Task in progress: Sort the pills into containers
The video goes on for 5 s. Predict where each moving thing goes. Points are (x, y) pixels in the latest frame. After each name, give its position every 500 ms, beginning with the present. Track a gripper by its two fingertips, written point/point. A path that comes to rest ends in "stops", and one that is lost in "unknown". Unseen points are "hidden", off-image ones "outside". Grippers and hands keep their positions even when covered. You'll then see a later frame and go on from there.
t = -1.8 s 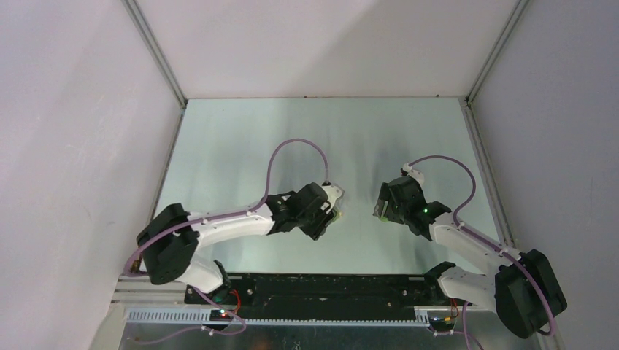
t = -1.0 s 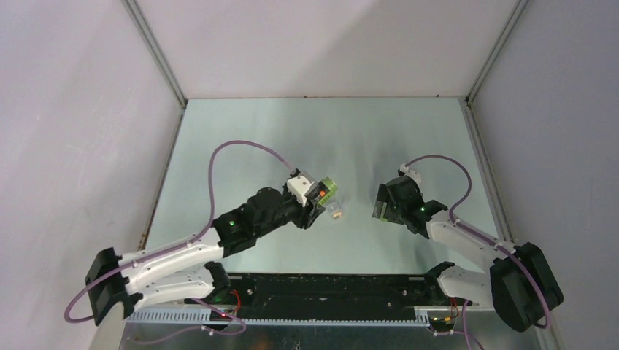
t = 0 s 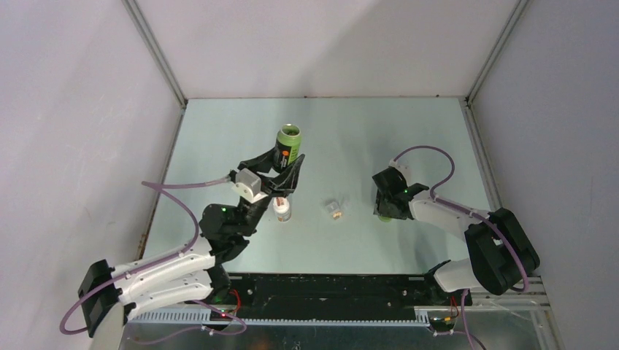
green pill bottle: (286, 147) (296, 159) (304, 169) (313, 177) (325, 189) (331, 198) (334, 203) stops
green bottle cap: (384, 217) (384, 217) (384, 217) (380, 201) (370, 180) (362, 182) (356, 194) (354, 199) (352, 202) (348, 201) (347, 196)
robot's left gripper: (286, 143)/(302, 153) (297, 154)/(310, 166) (307, 165)/(318, 179) (314, 172)/(324, 186) (327, 187)/(334, 203) (334, 196)/(338, 213) (337, 200)/(340, 216) (338, 205)/(340, 222) (338, 208)/(341, 224) (337, 209)/(340, 224) (337, 204)/(341, 219)
robot's right gripper: (380, 211)/(394, 213) (379, 216)/(391, 218) (377, 215)/(395, 217) (379, 209)/(393, 210) (367, 182)/(376, 177) (354, 189)/(361, 183) (352, 200)/(358, 193) (350, 206)/(357, 198) (346, 207)/(356, 201) (342, 203)/(354, 202) (341, 196)/(354, 197)

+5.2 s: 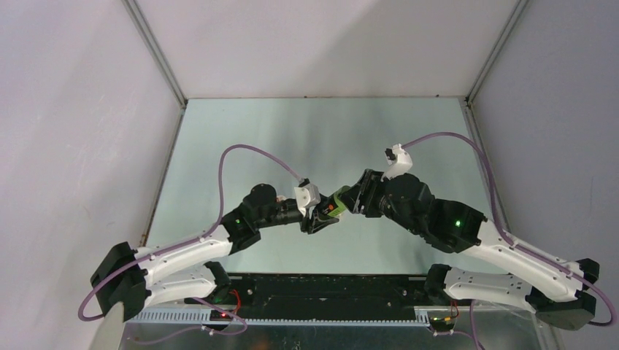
robot's right gripper: (339, 195)/(353, 196) (339, 188)/(356, 191) (334, 187)/(358, 189) (346, 190)/(364, 185) (340, 195)/(360, 186) (338, 188)/(355, 182) (338, 178)/(357, 177) (348, 179)/(368, 173) (345, 193)/(363, 183) (340, 191)/(350, 186) (340, 196)/(351, 191)

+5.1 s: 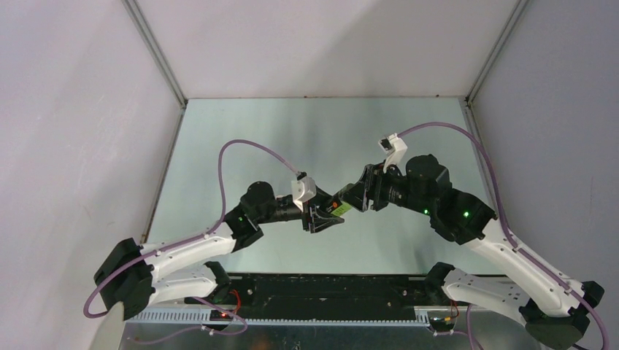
green bottle cap: (350, 192) (350, 194) (352, 196) (355, 193) (355, 201) (355, 200) (354, 201) (354, 202) stops
robot's right gripper: (340, 195)/(352, 190) (335, 195)/(350, 193) (337, 192)/(358, 185) (347, 194)/(368, 184) (343, 181)/(365, 176) (350, 175)/(372, 172) (349, 211)/(362, 190) (344, 201)/(357, 188) (345, 183)/(366, 175) (351, 213)/(364, 192) (339, 192)/(356, 180)

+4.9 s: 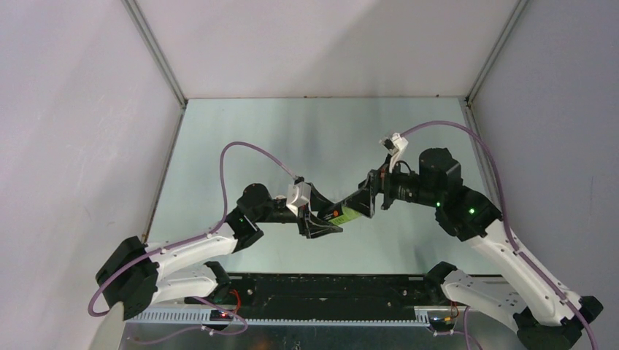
green pill bottle: (339, 212) (339, 212) (339, 213) (340, 209) (341, 207) (341, 209) (342, 210) (342, 208) (343, 204) (343, 197) (344, 203)
green bottle cap: (356, 206) (356, 207) (355, 207) (356, 202) (355, 199) (357, 202) (358, 204) (358, 201) (357, 196) (355, 189) (355, 195)
robot's left gripper: (343, 212)/(343, 228) (344, 212)/(343, 229) (343, 213)/(343, 229) (344, 211)/(344, 227) (345, 210)/(345, 225) (346, 209)/(346, 225) (346, 211)/(346, 227) (348, 212)/(347, 227) (345, 201)/(347, 216) (344, 194)/(348, 209) (350, 209)/(348, 225)
robot's right gripper: (343, 200)/(358, 185) (341, 182)/(360, 174) (352, 219)/(362, 194) (349, 210)/(357, 195) (344, 187)/(360, 177) (346, 184)/(366, 174) (353, 215)/(365, 193) (347, 209)/(358, 194) (343, 190)/(354, 186) (346, 188)/(366, 176) (355, 211)/(366, 188)

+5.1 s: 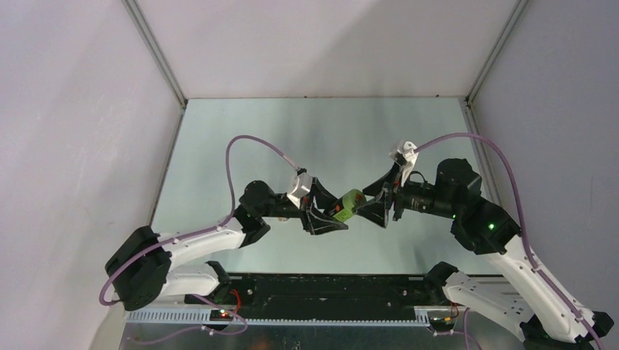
green pill bottle: (344, 206) (340, 195) (329, 185) (337, 193) (338, 197) (336, 192) (339, 188) (360, 188) (399, 195) hidden hidden
green bottle cap: (356, 198) (348, 185) (338, 174) (346, 184) (348, 187) (344, 181) (348, 175) (352, 172) hidden hidden hidden
robot's left gripper: (350, 210)/(349, 226) (346, 201)/(348, 215) (330, 188)/(337, 200) (339, 194)/(343, 209) (342, 199)/(345, 214) (338, 194)/(343, 208) (336, 188)/(342, 202) (322, 167)/(341, 188) (287, 161)/(313, 172) (274, 166)/(300, 173) (287, 178)/(312, 183)
robot's right gripper: (353, 207)/(362, 190) (345, 190)/(355, 184) (337, 176)/(356, 174) (350, 181)/(368, 170) (343, 190)/(352, 182) (338, 178)/(350, 175) (329, 182)/(348, 179) (369, 168)/(385, 170) (400, 185)/(414, 190) (389, 180)/(416, 187) (359, 194)/(383, 191)

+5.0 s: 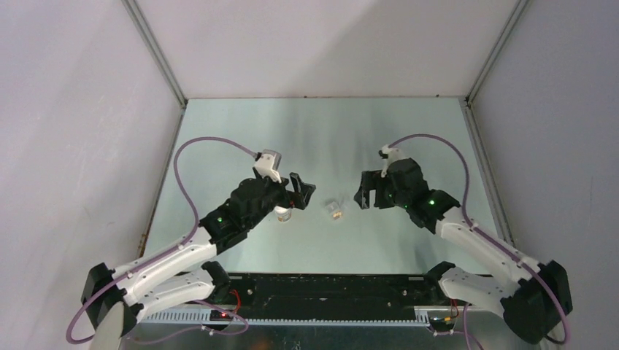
clear bag of pills: (336, 209) (336, 209) (336, 209) (335, 208) (335, 205) (338, 203) (339, 204) (341, 205) (342, 203) (343, 200) (345, 198)
robot's left gripper: (289, 179)/(313, 185) (299, 195)/(318, 197) (301, 193)/(319, 194) (303, 196)/(321, 197) (310, 201)/(325, 200) (321, 197)/(333, 194) (331, 193)/(337, 191) (338, 193)/(343, 189) (336, 192)/(342, 187) stops
robot's right gripper: (356, 197)/(379, 194) (344, 207)/(355, 205) (341, 206)/(347, 205) (342, 205)/(343, 205) (342, 199)/(343, 199) (346, 195)/(347, 195) (346, 197)/(347, 198) (347, 196)/(348, 197) (349, 193)/(351, 194) (349, 188)/(351, 189) (349, 183)/(350, 184)

